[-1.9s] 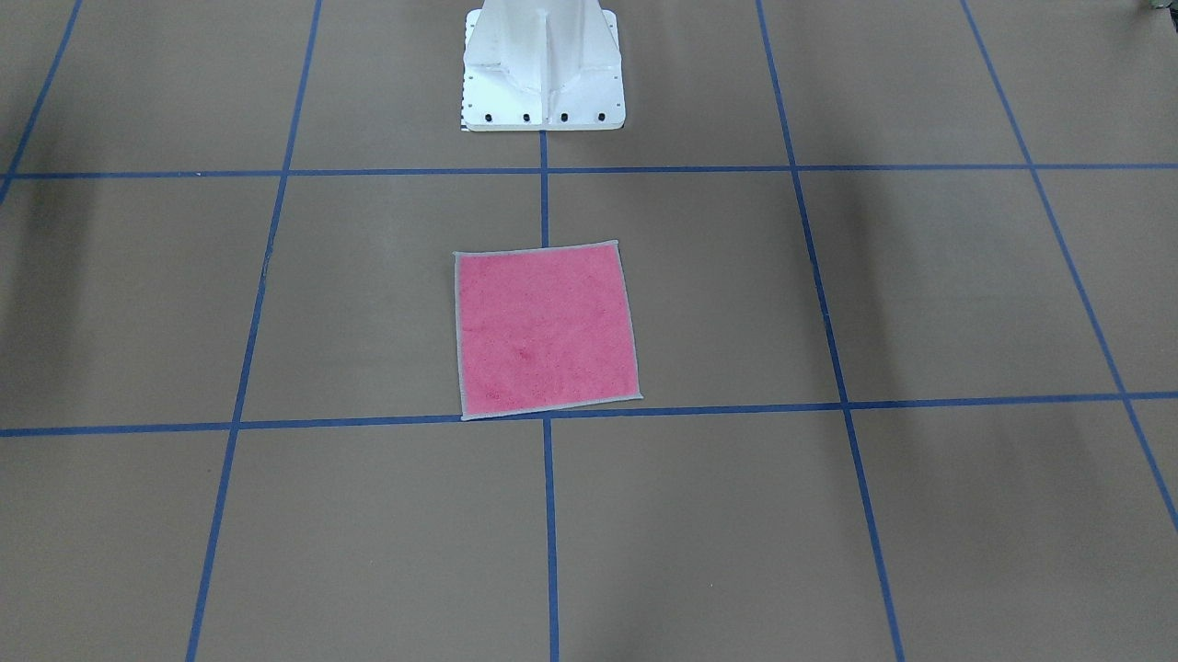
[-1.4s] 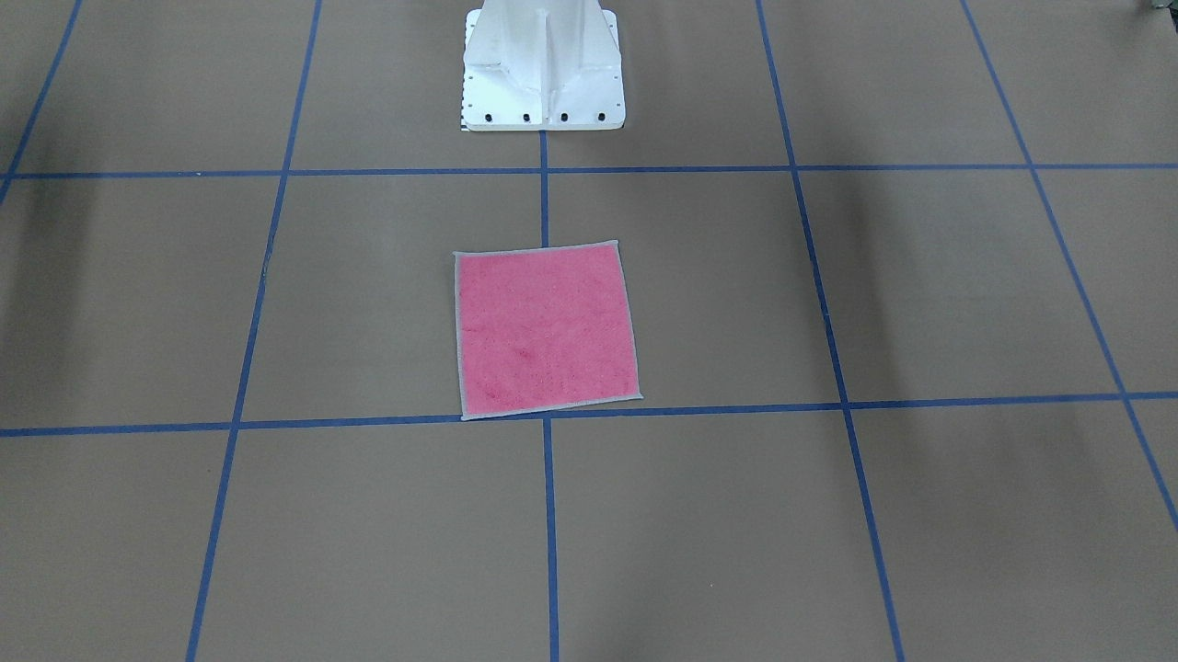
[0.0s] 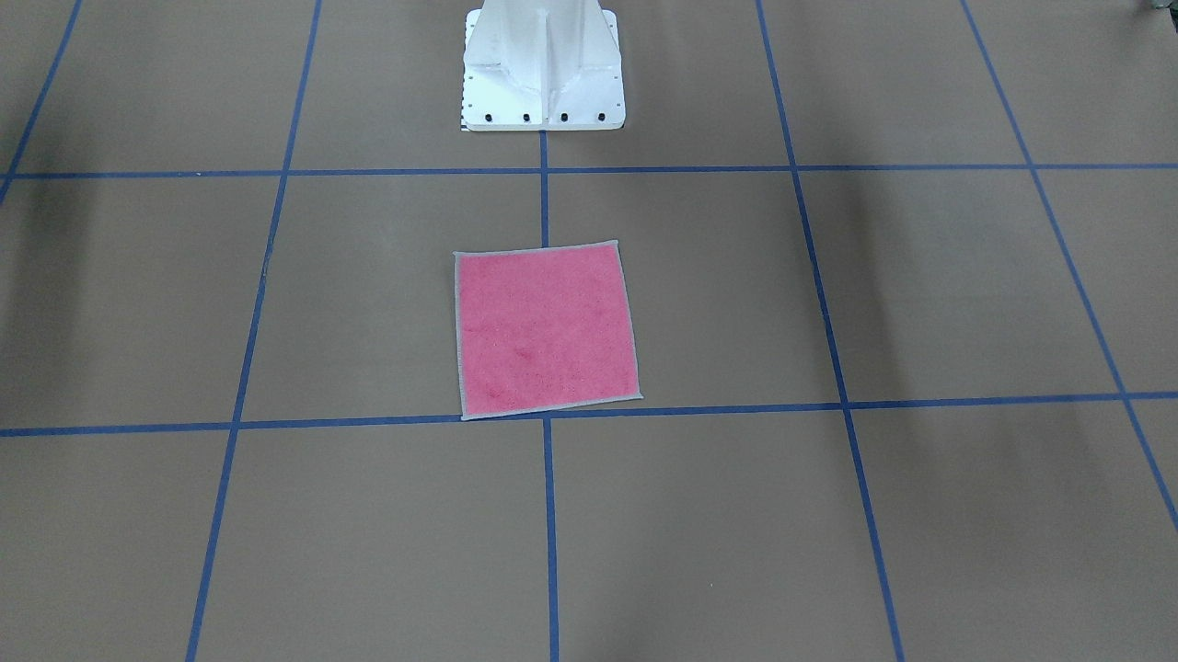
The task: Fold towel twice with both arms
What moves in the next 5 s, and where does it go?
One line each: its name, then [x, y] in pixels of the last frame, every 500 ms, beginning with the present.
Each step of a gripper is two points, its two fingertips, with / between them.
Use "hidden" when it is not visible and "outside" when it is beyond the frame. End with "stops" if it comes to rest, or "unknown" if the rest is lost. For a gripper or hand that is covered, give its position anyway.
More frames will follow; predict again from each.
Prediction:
robot's left gripper: outside outside outside outside outside/[1176, 253] [1146, 275]/[1097, 277] [1018, 289]/[971, 296] [884, 266]/[840, 282] [846, 261]/[803, 279] stops
robot's right gripper: outside outside [34, 275]/outside [222, 294]/[162, 292] [355, 275]/[300, 267] [455, 253]/[405, 239] [480, 252]/[438, 233] [479, 259]/[443, 241] [472, 261]/[448, 249] [470, 262]/[449, 251] [464, 259]/[456, 255]

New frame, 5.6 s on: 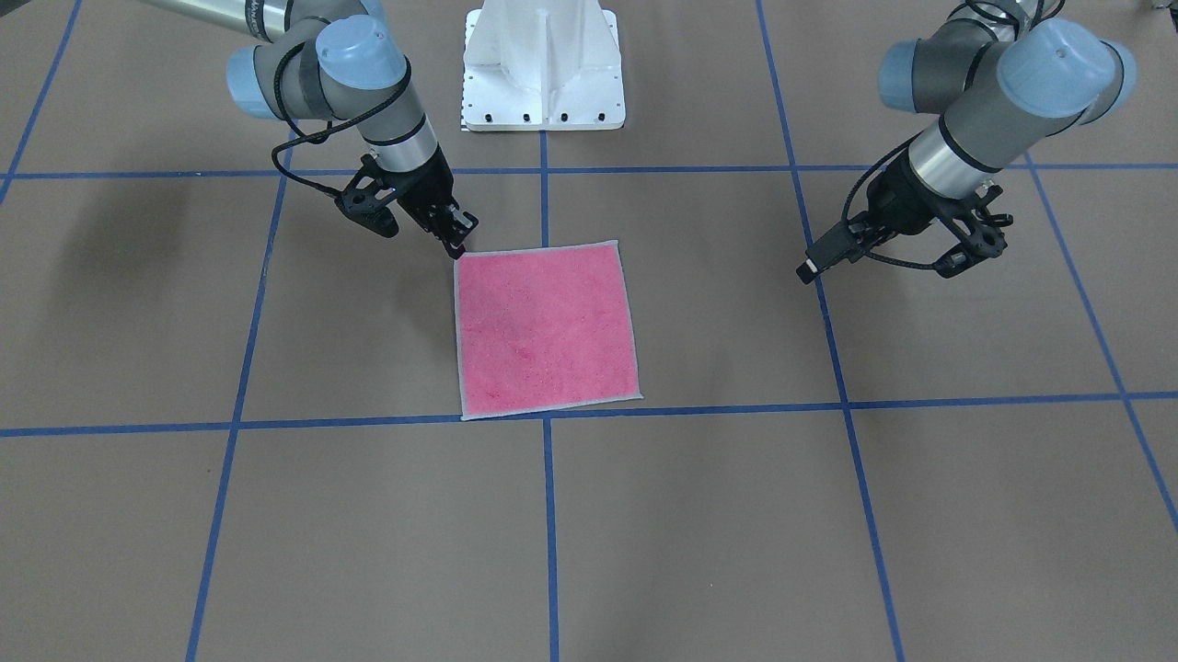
pink and grey towel: [547, 329] [545, 327] [539, 322] [533, 317] stops
robot's left gripper: [845, 260]/[802, 278] [811, 260]/[769, 280] [728, 240]/[687, 259] [674, 218]/[631, 234] [640, 206]/[596, 220] [631, 212]/[588, 226] [626, 223]/[590, 235] [619, 229]/[591, 239] [614, 233]/[590, 242] stops
robot's right gripper: [460, 256]/[460, 256] [458, 251]/[457, 251] [455, 240]/[455, 240] [452, 228]/[452, 228] stops

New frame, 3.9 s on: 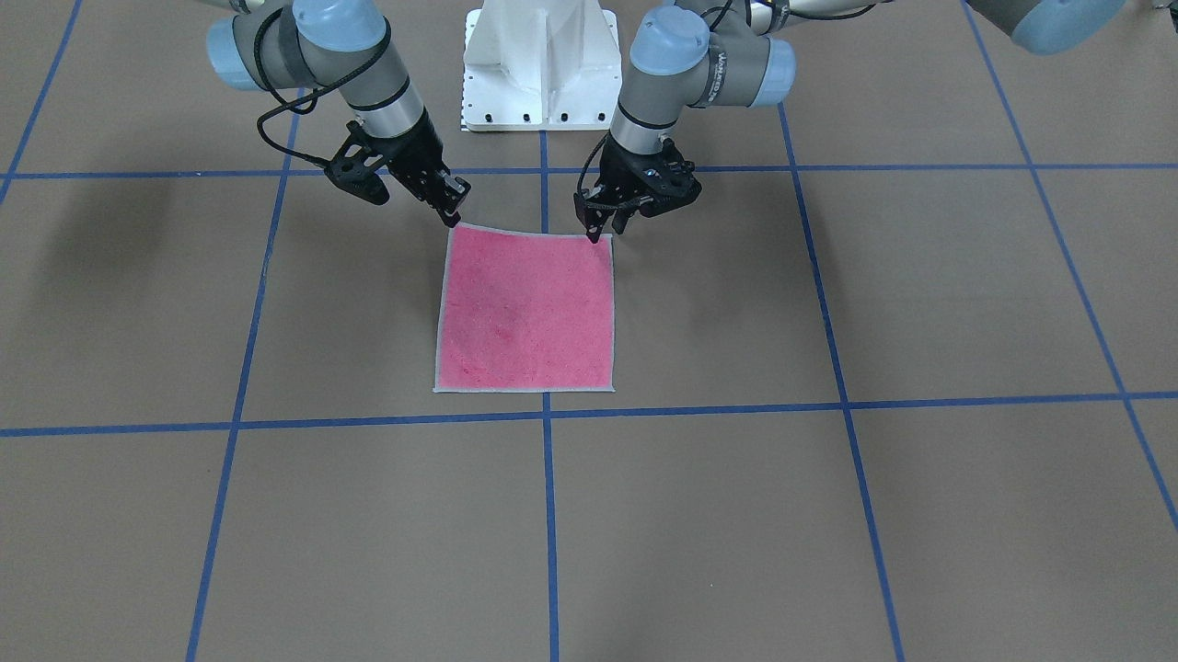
robot's left gripper: [614, 233]/[590, 241] [612, 236]/[594, 243] [612, 238]/[596, 244] [606, 240]/[600, 242] [602, 239]/[601, 239] [598, 232]/[598, 232] [594, 221]/[594, 221] [593, 211]/[592, 211] [585, 197]/[585, 197] [595, 220]/[595, 220] [600, 267]/[600, 267]
robot's right gripper: [456, 225]/[456, 224] [456, 224]/[456, 224] [457, 224]/[457, 224] [457, 223]/[457, 223] [457, 223]/[457, 223] [456, 223]/[456, 223] [461, 209]/[461, 209] [462, 202]/[461, 202] [459, 192]/[459, 192] [458, 229]/[458, 229] [445, 265]/[445, 265]

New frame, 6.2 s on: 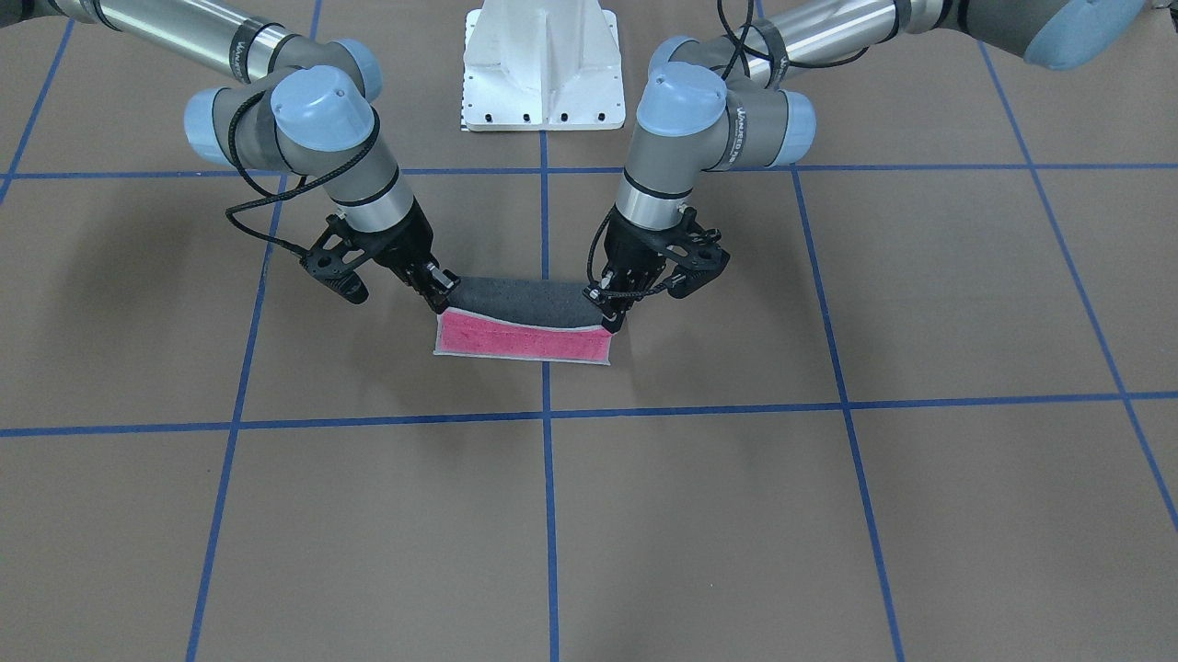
robot's left gripper: [609, 331]/[609, 332] [605, 341]/[605, 341] [605, 344]/[604, 345] [615, 337]/[591, 352] [620, 325]/[578, 349] stops
robot's right gripper: [443, 310]/[443, 310] [443, 312]/[443, 311] [443, 320]/[443, 320] [452, 326]/[437, 316] [471, 323]/[427, 296] [461, 318]/[435, 281] [459, 311]/[449, 283] [461, 300]/[453, 277] [463, 292]/[455, 272] [462, 285]/[456, 269] [461, 275]/[461, 275]

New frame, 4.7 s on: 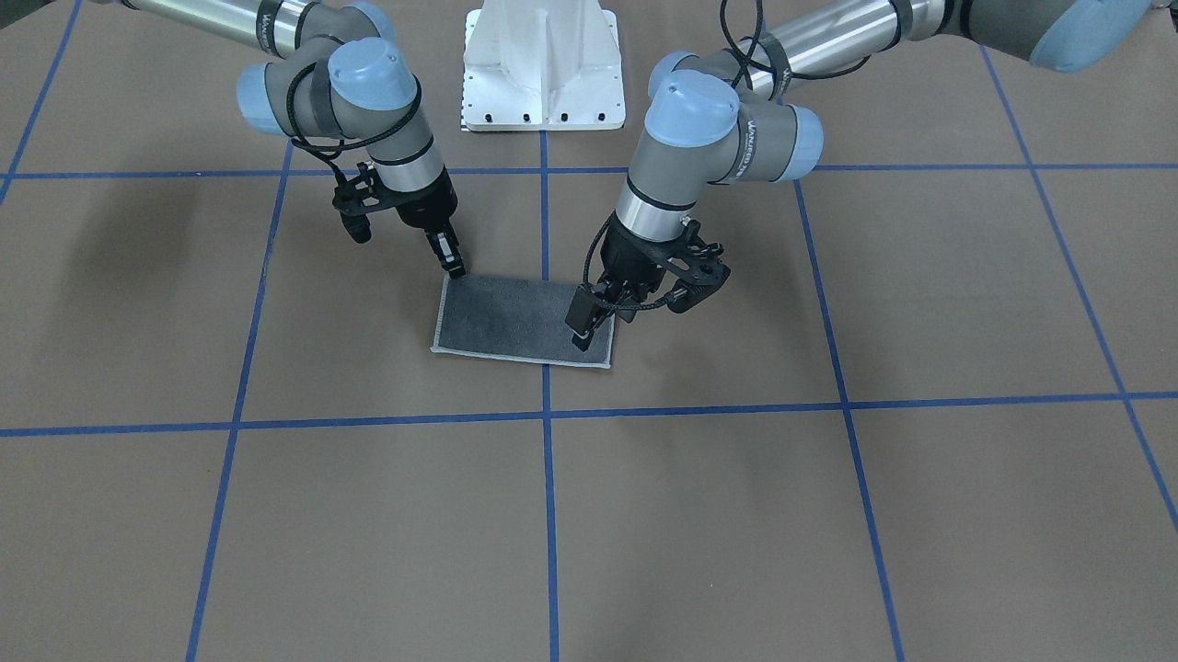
pink and grey towel: [525, 320] [526, 320] [526, 320] [525, 295] [523, 265] [523, 262] [523, 261] [523, 261] [524, 262] [529, 284] [537, 317]
robot's left gripper: [622, 322]/[580, 347] [622, 322]/[580, 347] [622, 322]/[579, 347] [620, 317]/[578, 342] [626, 299]/[584, 321] [614, 278]/[576, 297] [605, 282]/[580, 294] [600, 288]/[588, 294] [592, 293]/[592, 293] [595, 316]/[594, 316] [574, 371]/[573, 371]
robot's right gripper: [461, 279]/[459, 274] [462, 273]/[462, 273] [465, 265]/[465, 265] [483, 214]/[483, 214] [506, 182]/[506, 182] [497, 208]/[485, 187] [486, 226]/[462, 188] [484, 227]/[460, 188] [483, 227]/[459, 189] [479, 230]/[456, 192] [471, 238]/[448, 198]

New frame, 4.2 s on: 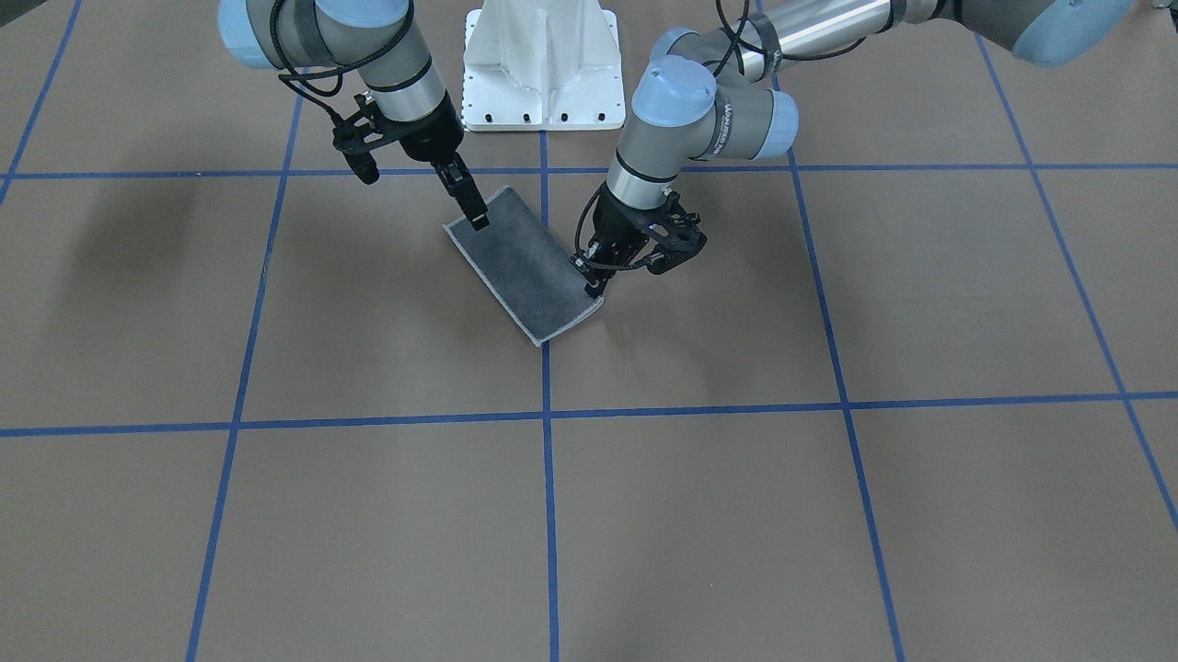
pink and grey towel: [525, 263] [532, 297] [540, 331] [542, 341] [543, 346] stops
robot's left gripper: [592, 296]/[591, 297] [593, 337]/[592, 337] [566, 385]/[565, 385] [567, 411]/[563, 413] [584, 394]/[540, 411] [626, 348]/[590, 364] [616, 283]/[584, 298] [597, 269]/[575, 281] [592, 267]/[572, 277] [589, 269]/[569, 279] [584, 272]/[572, 278]
robot's right gripper: [483, 227]/[459, 189] [475, 234]/[452, 195] [469, 239]/[447, 200] [464, 242]/[442, 203] [462, 247]/[440, 208] [450, 260]/[428, 221] [435, 282]/[409, 244] stops

